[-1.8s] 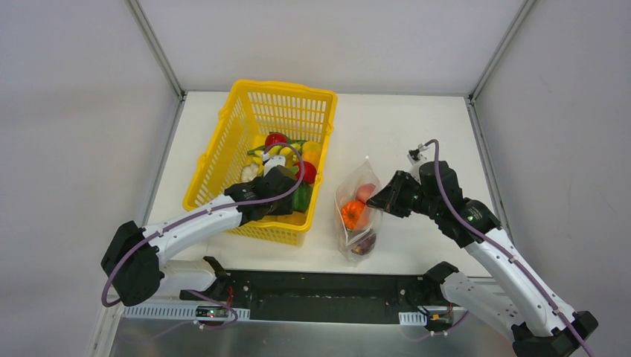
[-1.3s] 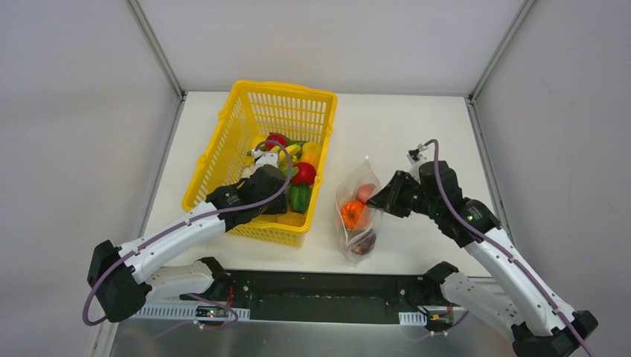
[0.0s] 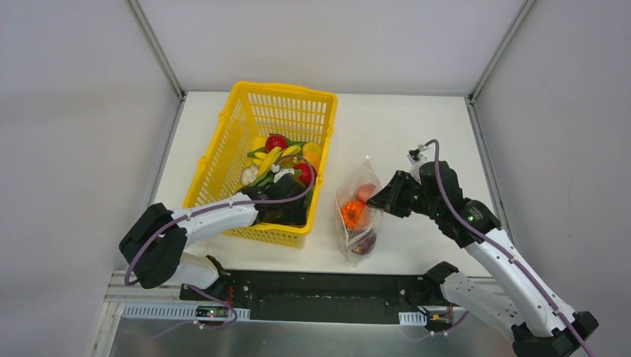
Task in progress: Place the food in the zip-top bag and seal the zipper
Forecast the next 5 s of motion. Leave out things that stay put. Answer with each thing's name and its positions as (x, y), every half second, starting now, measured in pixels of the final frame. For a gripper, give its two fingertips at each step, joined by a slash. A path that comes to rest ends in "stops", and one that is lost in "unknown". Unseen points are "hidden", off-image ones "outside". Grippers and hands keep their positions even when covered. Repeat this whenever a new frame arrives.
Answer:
round yellow fruit: hidden hidden hidden (275, 207) (297, 211) (319, 215) (341, 220) (354, 231) (358, 246) stops
robot's left gripper: (278, 218)/(302, 219) (266, 210)/(290, 211) (261, 198)/(287, 200) (258, 190)/(284, 191) (291, 179)/(311, 183) (347, 190)/(365, 203) (348, 191)/(367, 208) (348, 202)/(368, 221) (337, 187)/(358, 210) (279, 176)/(309, 189) (258, 201)/(289, 207)

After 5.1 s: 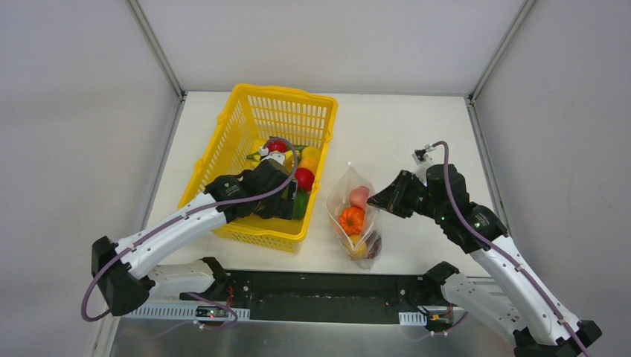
dark red apple: (276, 147) (276, 147) (276, 147) (276, 147) (273, 146) (274, 145) (271, 143) (264, 139) stops
bunch of bananas: (277, 161) (277, 161) (277, 160) (277, 157) (276, 155) (275, 154) (274, 151) (273, 146) (277, 151) stops
long green leafy vegetable: hidden hidden (273, 178) (273, 177) (271, 177) (269, 175) (260, 174) (244, 172) (242, 166) (244, 170) (247, 178)
robot's left gripper: (260, 205)/(290, 210) (263, 211)/(292, 214) (254, 207)/(284, 208) (257, 208)/(281, 209) (263, 206)/(273, 206) (253, 202)/(279, 202) (254, 201)/(282, 201) (255, 191)/(278, 188) (258, 190)/(274, 187) (263, 194)/(278, 194) (258, 182)/(273, 184)

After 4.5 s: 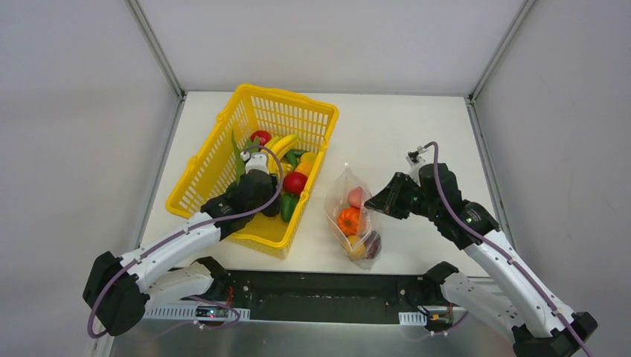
dark round plum: (270, 206) (266, 199) (264, 191) (293, 189) (325, 205) (343, 220) (342, 230) stops
robot's left gripper: (264, 194)/(278, 195) (258, 183)/(273, 184) (257, 176)/(272, 178) (288, 173)/(299, 176) (337, 184)/(348, 190) (341, 190)/(360, 201) (294, 172)/(319, 185) (221, 180)/(251, 177) (207, 193)/(236, 185) (214, 192)/(237, 186) (217, 191)/(233, 186)

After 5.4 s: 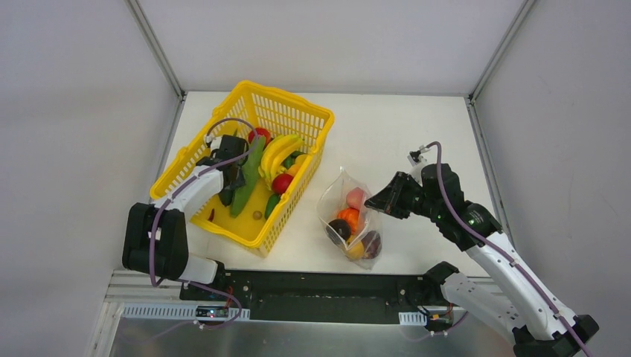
robot's left gripper: (223, 189)/(236, 185) (234, 191)/(240, 189) (229, 190)/(243, 185) (208, 197)/(229, 188) (219, 197)/(236, 190) (228, 190)/(237, 186) (233, 182)/(240, 179) (214, 198)/(236, 189) (213, 197)/(232, 188) (230, 195)/(235, 193) (237, 187)/(240, 186)

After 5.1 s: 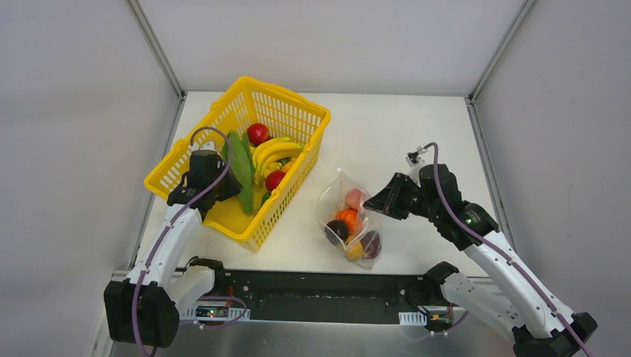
round yellow fruit: (353, 250) (353, 249) (354, 244) (350, 238) stops
dark round plum: (336, 232) (336, 231) (337, 227) (333, 221) stops
robot's left gripper: (236, 187)/(241, 185) (249, 183)/(262, 180) (242, 129)/(261, 125) (249, 133)/(269, 128) (245, 135)/(267, 131) (238, 133)/(260, 127) (243, 140)/(263, 134) (242, 140)/(262, 134) (250, 136)/(257, 134) (245, 133)/(263, 128) (255, 139)/(274, 138)
robot's right gripper: (365, 203)/(366, 204) (365, 204)/(366, 204) (365, 195)/(365, 196) (361, 188)/(361, 188) stops

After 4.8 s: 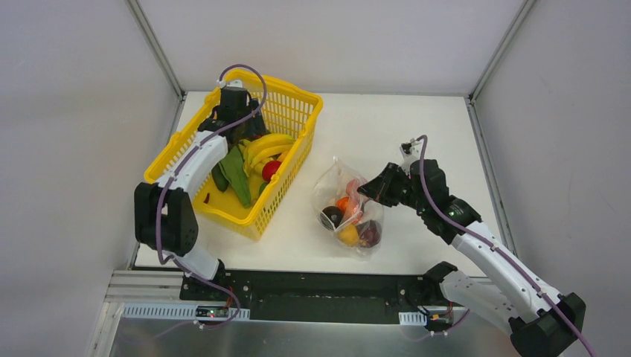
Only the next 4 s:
red tomato: (271, 171) (269, 177) (267, 184) hidden hidden hidden (257, 149) (281, 154) (328, 188)
green bell pepper: (262, 190) (259, 198) (255, 206) stops
robot's left gripper: (241, 131)/(262, 127) (273, 162)/(289, 163) (271, 178)/(290, 180) (266, 176)/(285, 179) (259, 192)/(282, 196) (261, 193)/(278, 196) (251, 169)/(270, 171) (265, 159)/(282, 164) (316, 197)/(328, 212)

